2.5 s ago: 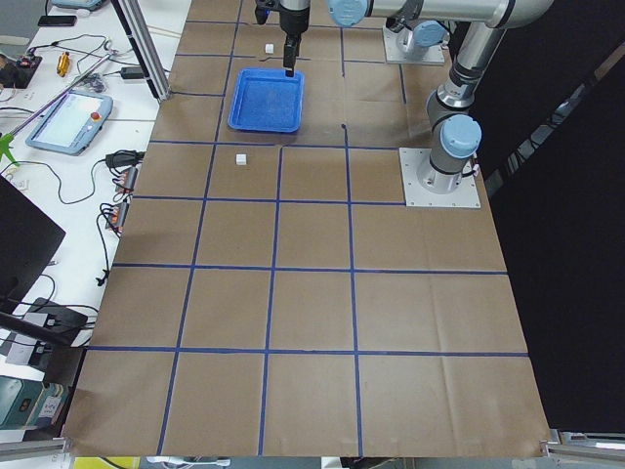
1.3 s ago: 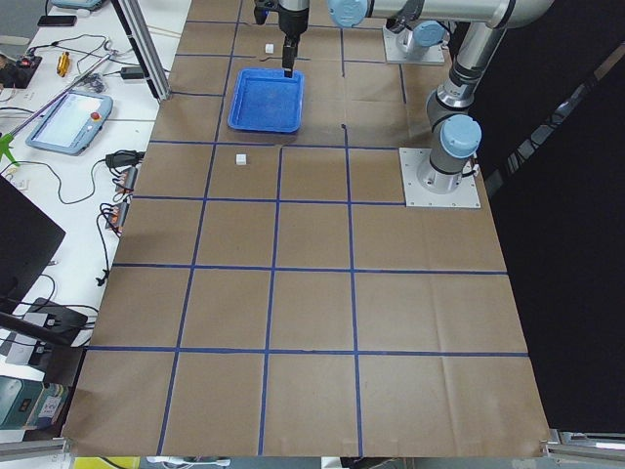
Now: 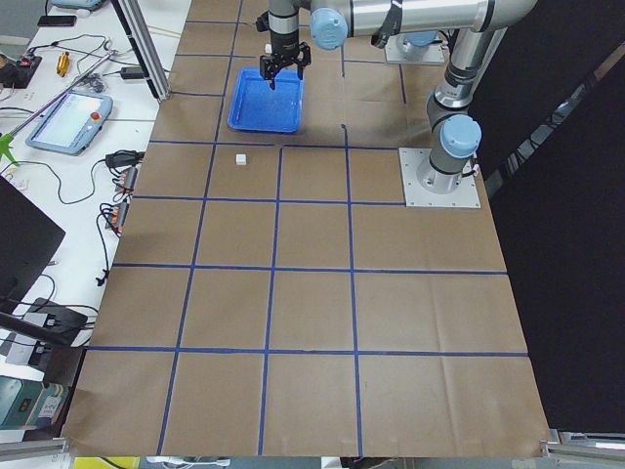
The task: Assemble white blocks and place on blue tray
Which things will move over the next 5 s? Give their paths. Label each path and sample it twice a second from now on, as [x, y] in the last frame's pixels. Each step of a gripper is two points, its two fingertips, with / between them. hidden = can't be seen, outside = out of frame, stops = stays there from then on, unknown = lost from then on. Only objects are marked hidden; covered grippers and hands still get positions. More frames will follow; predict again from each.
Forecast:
white block: [241, 159] [241, 159] [241, 159] [241, 159] [241, 159] [242, 154] [243, 137] [244, 121] [262, 105] [271, 101] [273, 102]
robot's left gripper: [273, 90]/[298, 81] [246, 114]/[273, 112] [231, 139]/[256, 140] [229, 153]/[254, 153] [232, 159]/[256, 158] [233, 162]/[252, 162] [234, 158]/[243, 159] [241, 125]/[250, 125] [261, 104]/[270, 104] [271, 106]/[280, 106] [274, 108]/[282, 108]
robot's right gripper: outside outside [281, 9]/[260, 10] [280, 30]/[260, 30] [281, 42]/[262, 40] [283, 47]/[264, 46] [285, 49]/[266, 48] [283, 51]/[268, 50] [279, 51]/[270, 50] [274, 46]/[266, 46] [267, 38]/[259, 37]

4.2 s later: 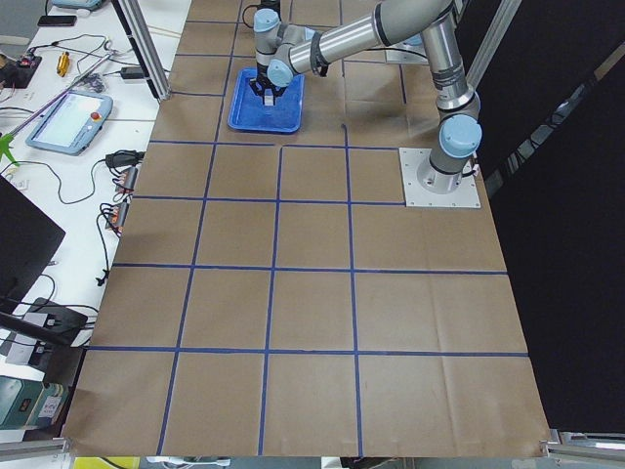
white block: hidden hidden hidden [260, 33] [261, 41] [262, 49] [265, 61] [270, 74] [270, 83] [273, 90] [275, 94]
robot's left gripper: [266, 104]/[275, 104] [272, 107]/[281, 107] [274, 108]/[282, 109] [273, 109]/[283, 109] [265, 100]/[282, 101] [267, 85]/[285, 84] [288, 70]/[308, 66] [288, 66]/[305, 57] [282, 65]/[290, 51] [284, 64]/[291, 47] [288, 63]/[295, 46]
robot's right gripper: [278, 50]/[270, 50] [271, 44]/[263, 43] [266, 35]/[258, 34] [266, 34]/[258, 33] [266, 39]/[258, 37] [268, 49]/[260, 48] [270, 64]/[261, 63] [276, 78]/[268, 77] [277, 86]/[269, 86] [280, 94]/[272, 94] [281, 97]/[273, 96]

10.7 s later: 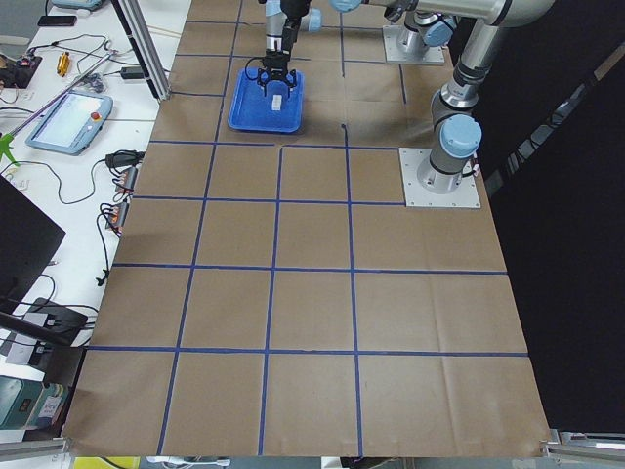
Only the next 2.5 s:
robot's right gripper: [289, 99]/[268, 97] [286, 90]/[264, 89] [284, 61]/[264, 57] [285, 29]/[273, 19] outside outside

